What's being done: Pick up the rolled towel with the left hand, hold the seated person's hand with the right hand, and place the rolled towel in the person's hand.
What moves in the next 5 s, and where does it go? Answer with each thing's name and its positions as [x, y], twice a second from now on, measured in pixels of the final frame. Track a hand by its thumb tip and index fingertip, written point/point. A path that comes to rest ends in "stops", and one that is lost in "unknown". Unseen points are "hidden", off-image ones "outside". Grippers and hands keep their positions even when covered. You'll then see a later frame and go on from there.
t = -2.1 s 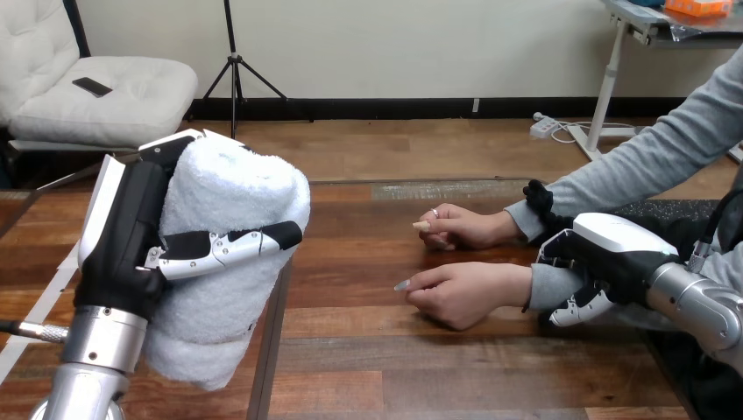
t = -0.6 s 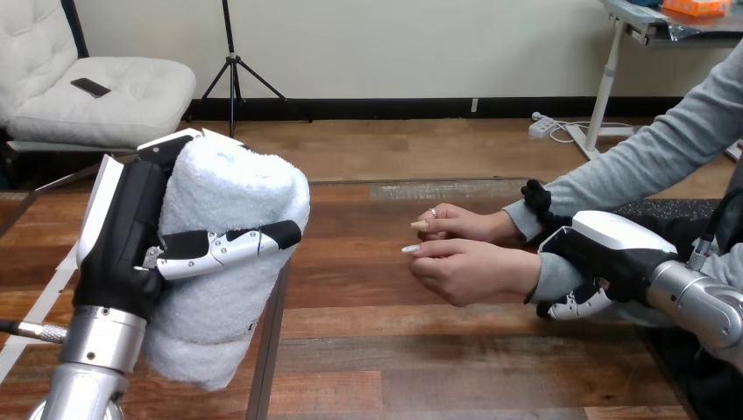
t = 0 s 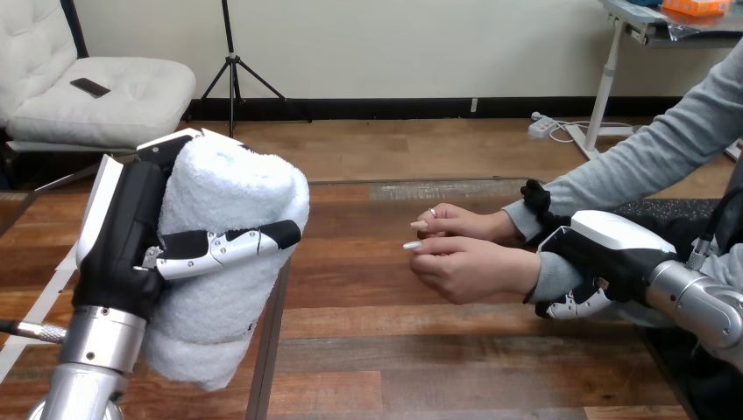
rolled white towel: [223, 260] [223, 260] [223, 260] [223, 260] [226, 259] [231, 258] [243, 256] [255, 254] [268, 253] [280, 253] [286, 247]
left robot hand: [298, 233]/[258, 161] [298, 233]/[258, 161] [298, 233]/[258, 161] [298, 233]/[258, 161] [297, 229]/[257, 162] [296, 222]/[256, 162] [301, 216]/[263, 163] [310, 210]/[273, 164] [320, 208]/[283, 167] [333, 207]/[296, 169] [343, 205]/[305, 164]
human hand (nearer) on the left: [404, 246]/[410, 263] [406, 240]/[412, 259] [406, 239]/[411, 258] [405, 237]/[410, 257] [405, 237]/[410, 257] [404, 239]/[410, 257] [403, 239]/[407, 258] [401, 239]/[397, 261] [401, 236]/[379, 266] [400, 236]/[374, 269] [398, 237]/[370, 272]

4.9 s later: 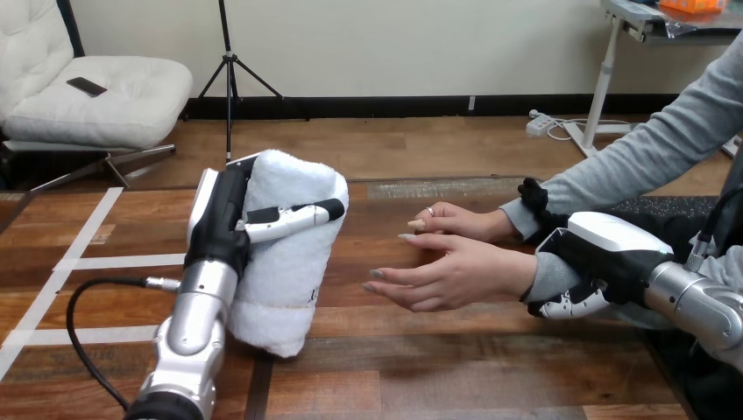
rolled white towel: [286, 251] [290, 235] [299, 214] [306, 188] [311, 162] [326, 152] [345, 151] [359, 155] [365, 159] [371, 162] [377, 166]
left robot hand: [342, 207]/[304, 167] [347, 197]/[307, 153] [356, 181]/[315, 133] [363, 155]/[321, 106] [370, 127]/[324, 77] [386, 115]/[338, 65] [405, 113]/[356, 64] [418, 115]/[369, 67] [424, 118]/[375, 71] [430, 121]/[381, 75] [435, 124]/[387, 79]
right robot hand: [528, 309]/[535, 255] [527, 309]/[534, 255] [526, 308]/[531, 254] [524, 307]/[529, 252] [522, 305]/[525, 249] [520, 304]/[522, 246] [517, 303]/[519, 245] [511, 298]/[514, 241] [508, 296]/[512, 240] [505, 294]/[510, 238] [503, 292]/[507, 237]
human hand (nearer) on the left: [398, 237]/[370, 271] [397, 238]/[367, 275] [394, 236]/[364, 276] [395, 229]/[361, 275] [394, 220]/[357, 269] [394, 210]/[354, 262] [394, 201]/[351, 255] [396, 201]/[347, 248] [401, 204]/[349, 244] [407, 207]/[352, 240] [412, 210]/[354, 236]

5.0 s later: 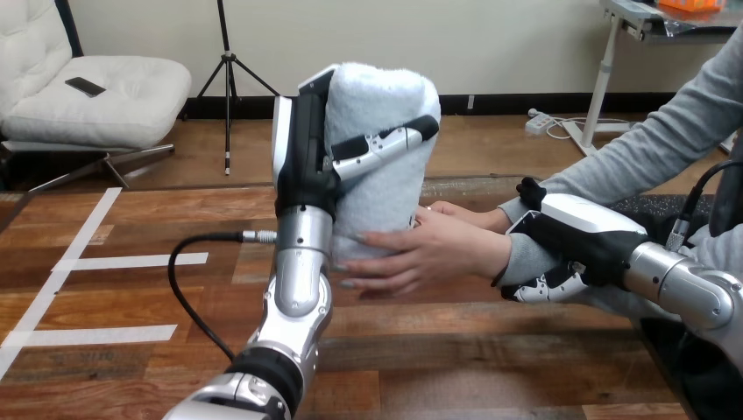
rolled white towel: [377, 166] [373, 183] [371, 198] [372, 203] [373, 204] [373, 204] [374, 205] [379, 205] [385, 200] stops
left robot hand: [435, 124]/[387, 79] [429, 140]/[381, 98] [424, 154]/[376, 115] [424, 159]/[375, 120] [426, 160]/[377, 121] [426, 160]/[377, 121] [427, 161]/[379, 121] [427, 156]/[382, 111] [423, 140]/[383, 87] [398, 117]/[373, 69] [380, 105]/[364, 65]
human hand (nearer) on the left: [412, 210]/[354, 236] [408, 218]/[348, 251] [405, 226]/[343, 264] [405, 229]/[345, 268] [406, 229]/[346, 268] [406, 229]/[346, 268] [408, 229]/[348, 269] [411, 229]/[351, 269] [414, 228]/[353, 265] stops

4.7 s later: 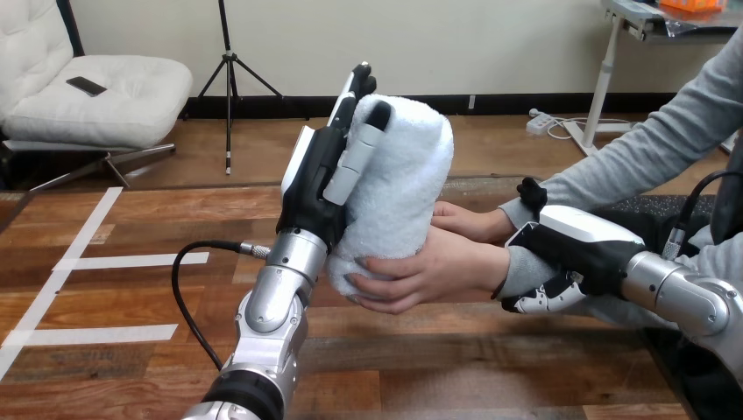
left robot hand: [383, 106]/[366, 64] [378, 105]/[363, 65] [373, 105]/[361, 67] [368, 104]/[359, 68] [367, 105]/[365, 71] [365, 105]/[370, 73] [360, 110]/[370, 78] [343, 114]/[355, 79] [313, 122]/[327, 80] [280, 135]/[293, 84] [250, 166]/[264, 101]
right robot hand: [503, 304]/[506, 247] [496, 301]/[503, 246] [490, 298]/[500, 245] [483, 295]/[497, 244] [480, 294]/[494, 242] [477, 294]/[491, 241] [475, 278]/[483, 235] [482, 238]/[475, 217] [496, 211]/[472, 194] [511, 198]/[472, 173] [525, 203]/[468, 166]

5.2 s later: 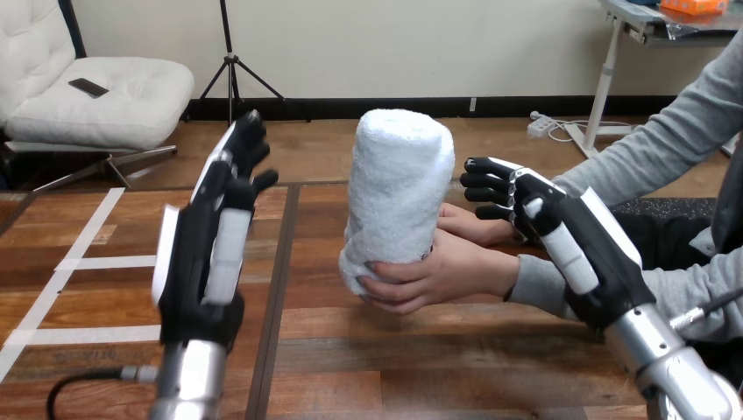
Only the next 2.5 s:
rolled white towel: [396, 202] [399, 205] [399, 205] [404, 207] [408, 208] [411, 209]
left robot hand: [240, 182]/[254, 113] [228, 255]/[240, 178] [218, 262]/[231, 174] [225, 268]/[244, 164] [233, 274]/[256, 154] [237, 277]/[264, 147]
right robot hand: [529, 205]/[466, 165] [556, 233]/[462, 171] [586, 255]/[462, 172] [589, 262]/[458, 173] [593, 269]/[453, 174] [594, 273]/[450, 174]
human hand (nearer) on the left: [424, 229]/[366, 265] [426, 231]/[369, 266] [426, 232]/[369, 266] [431, 234]/[374, 266] [436, 236]/[378, 266] [439, 237]/[381, 266]

